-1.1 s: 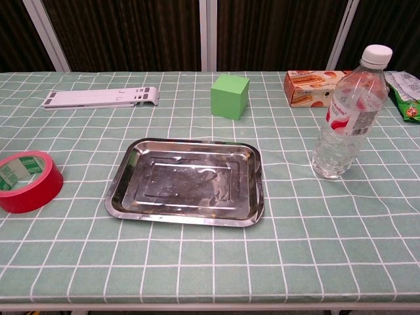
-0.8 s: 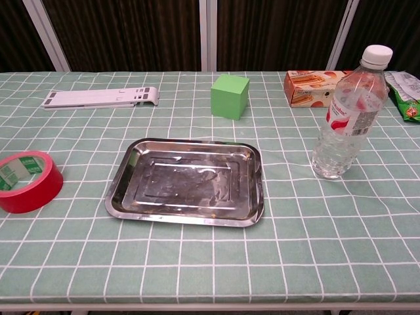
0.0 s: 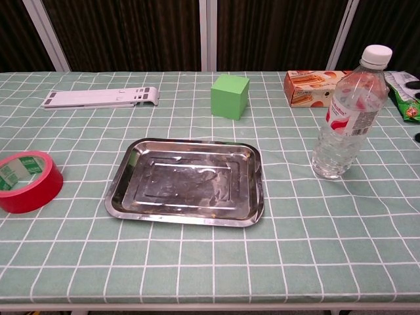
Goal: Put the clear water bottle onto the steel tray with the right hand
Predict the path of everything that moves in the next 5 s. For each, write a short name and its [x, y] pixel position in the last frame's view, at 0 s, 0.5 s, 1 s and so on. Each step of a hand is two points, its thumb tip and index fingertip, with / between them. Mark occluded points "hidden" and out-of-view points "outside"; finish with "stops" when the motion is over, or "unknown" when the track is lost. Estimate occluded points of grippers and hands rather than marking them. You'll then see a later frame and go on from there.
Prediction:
clear water bottle: [350, 117] [346, 116] [350, 118] [311, 79] [319, 55] [329, 38] [317, 34] [317, 52] [281, 72] [226, 102] [215, 121]
right robot hand: [415, 138]/[406, 85] [334, 142]/[333, 78] [323, 129]/[329, 98] [280, 90]/[288, 63] [288, 64]/[295, 40] [297, 49]/[304, 24] [287, 42]/[295, 23] [284, 63]/[292, 38] [249, 84]/[256, 58] [196, 118]/[201, 92] [191, 146]/[184, 107]

